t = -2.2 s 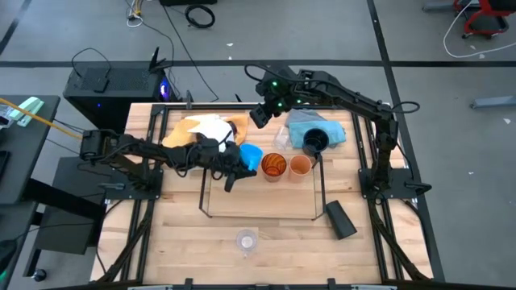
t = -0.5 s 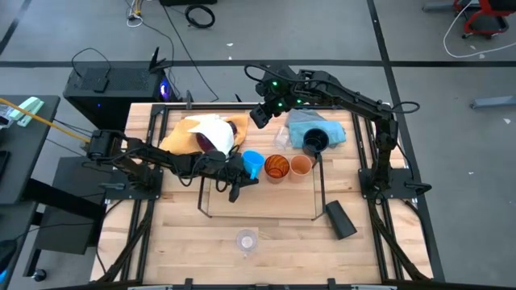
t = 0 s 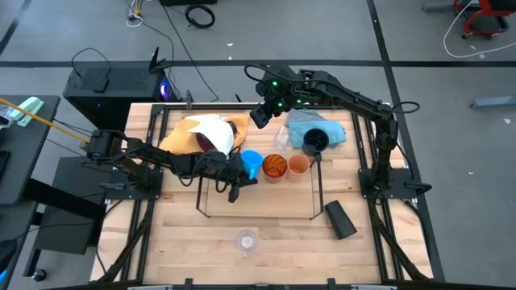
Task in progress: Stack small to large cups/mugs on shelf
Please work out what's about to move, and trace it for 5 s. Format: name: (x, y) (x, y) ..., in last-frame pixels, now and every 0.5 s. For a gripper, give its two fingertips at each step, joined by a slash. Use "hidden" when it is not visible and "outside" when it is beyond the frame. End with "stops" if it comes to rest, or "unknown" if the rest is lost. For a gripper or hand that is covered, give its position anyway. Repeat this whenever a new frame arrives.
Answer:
blue mug: (251, 162) (251, 164) (250, 164) (250, 163) (249, 167) (250, 169) (250, 170) (250, 171) (246, 172) stops
robot's left gripper: (257, 182)/(257, 183) (257, 180)/(257, 183) (256, 180)/(256, 184) (254, 183)/(254, 187) (253, 187)/(253, 192) (253, 191)/(253, 196) (251, 192)/(251, 197) (250, 195)/(250, 201) (246, 195)/(246, 201) (247, 199)/(246, 205) (248, 159)/(247, 164)

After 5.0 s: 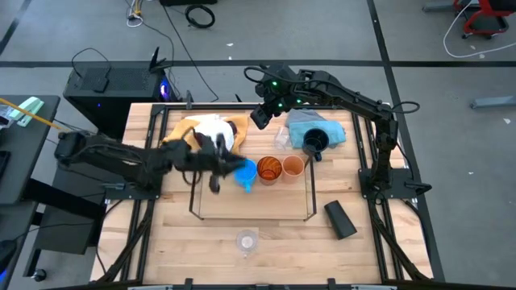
robot's left gripper: (248, 159)/(247, 164) (230, 118)/(231, 121) (225, 108)/(226, 110) stops
robot's right gripper: (250, 117)/(255, 113) (263, 124)/(267, 118) (295, 120)/(300, 115) (297, 132)/(299, 127) (291, 119)/(293, 116) (285, 115)/(288, 113) (285, 122)/(289, 121) (286, 128)/(288, 126) (282, 133)/(285, 131) stops

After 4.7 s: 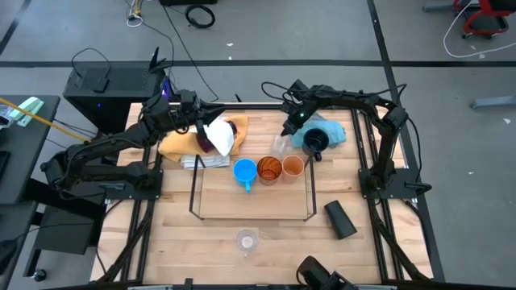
clear plastic cup: (279, 145) (279, 146) (279, 148) (278, 142) (276, 131) (273, 121) (268, 117) (247, 121) (226, 137) (220, 150) (219, 158)
robot's left gripper: (225, 106)/(226, 108) (225, 106)/(226, 109) (225, 106)/(226, 109) (225, 107)/(226, 109) (226, 108)/(226, 110) (226, 108)/(226, 110) (225, 107)/(226, 109) (216, 93)/(217, 95) (215, 94)/(215, 96) (216, 98)/(216, 100) (217, 102)/(217, 104)
robot's right gripper: (280, 136)/(280, 135) (280, 137)/(282, 135) (280, 142)/(281, 141) (278, 148)/(279, 146) (277, 144)/(277, 144) (276, 122)/(276, 122) (273, 117)/(273, 117) (253, 122)/(253, 122) (235, 139)/(235, 139) (228, 161)/(228, 161) (229, 160)/(229, 160)

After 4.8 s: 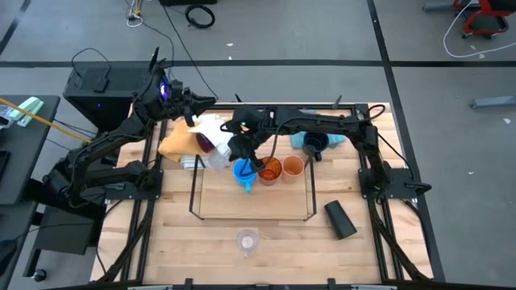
clear plastic cup: (219, 158) (218, 158) (218, 161) (218, 165) (218, 168) (219, 170) (221, 173) (222, 175) (220, 178) (218, 181) (215, 182)
robot's right gripper: (229, 160)/(229, 160) (222, 157)/(222, 157) (229, 168)/(229, 168) (225, 167)/(225, 167) (226, 173)/(226, 173) (226, 173)/(226, 173) (230, 173)/(230, 173) (230, 177)/(230, 176) (230, 178)/(227, 174) (227, 178)/(225, 175) (219, 181)/(218, 180)

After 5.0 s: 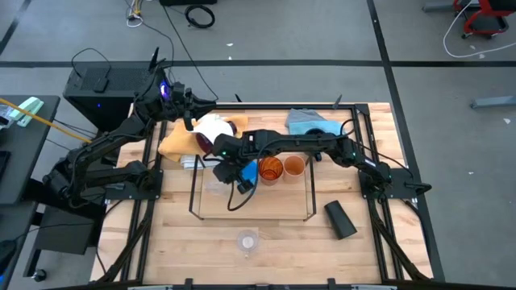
robot's left gripper: (217, 103)/(217, 106) (217, 103)/(217, 106) (217, 103)/(217, 106) (216, 116)/(215, 119) (226, 154)/(225, 157) (223, 171)/(222, 173) (219, 168)/(218, 171) (219, 177)/(218, 180) (215, 177)/(214, 178) (217, 174)/(217, 175) (218, 169)/(218, 170)
robot's right gripper: (219, 181)/(218, 180) (218, 176)/(217, 175) (216, 178)/(215, 178) (237, 147)/(237, 146) (258, 101)/(258, 100) stops

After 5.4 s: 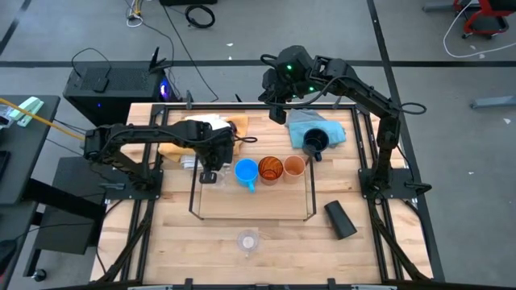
robot's left gripper: (220, 168)/(220, 169) (217, 165)/(217, 167) (221, 164)/(221, 166) (235, 176)/(235, 177) (243, 207)/(243, 208) (248, 214)/(249, 214) (246, 222)/(246, 224) (247, 227)/(249, 230) (249, 229)/(250, 233) (246, 224)/(246, 229) (250, 226)/(250, 233)
robot's right gripper: (258, 100)/(258, 99) (259, 101)/(259, 100) (259, 102)/(259, 101) (264, 102)/(264, 101) (277, 91)/(277, 91) (287, 105)/(288, 104) (290, 135)/(290, 134) stops

